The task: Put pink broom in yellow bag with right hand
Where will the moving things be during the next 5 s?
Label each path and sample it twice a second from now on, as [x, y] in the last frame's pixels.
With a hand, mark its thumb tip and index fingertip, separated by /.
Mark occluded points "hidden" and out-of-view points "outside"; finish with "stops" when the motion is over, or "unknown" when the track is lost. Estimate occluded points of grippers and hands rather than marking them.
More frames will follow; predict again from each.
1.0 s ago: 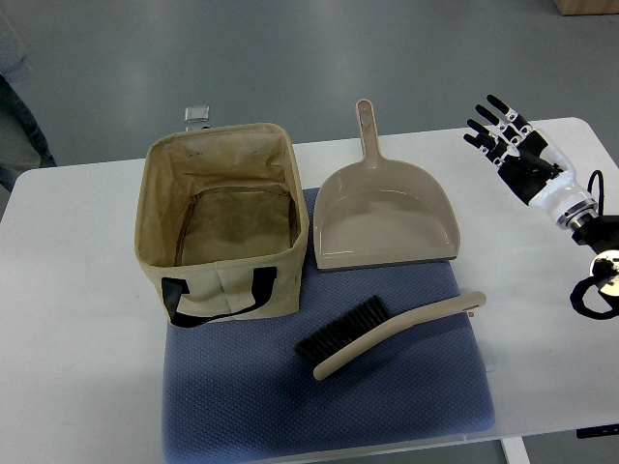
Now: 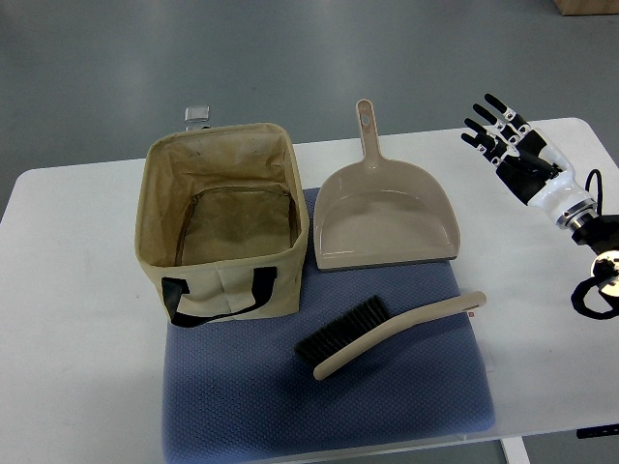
pink hand broom with black bristles: [378, 332] [378, 332] [378, 332] [378, 332] [378, 332] [378, 332] [378, 332] [378, 332] [378, 331] [377, 329] [391, 191]
white and black five-fingered robot hand: [506, 159]/[462, 136] [507, 159]/[464, 137] [506, 161]/[463, 139] [487, 176]/[456, 147] [462, 194]/[448, 156] [439, 244]/[423, 187] [431, 321]/[383, 264] [434, 335]/[391, 304] [431, 328]/[400, 309] [427, 308]/[407, 297] [445, 168]/[426, 158]

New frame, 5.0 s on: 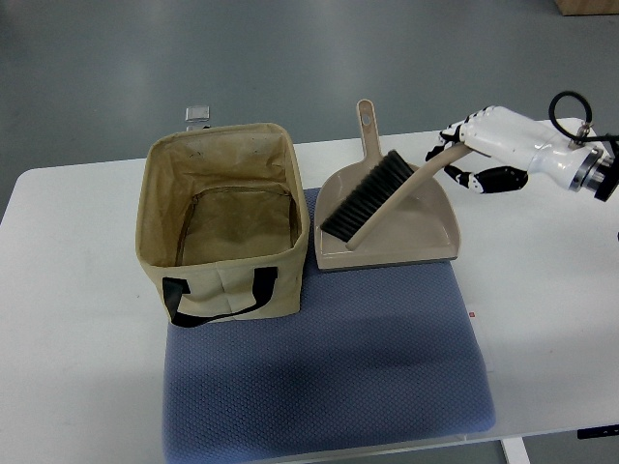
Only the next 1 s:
pink hand broom with black bristles: [391, 191] [308, 139] [255, 162]
white and black five-fingered robot hand: [445, 168]/[427, 159] [369, 109]/[349, 98] [334, 109]/[300, 56]

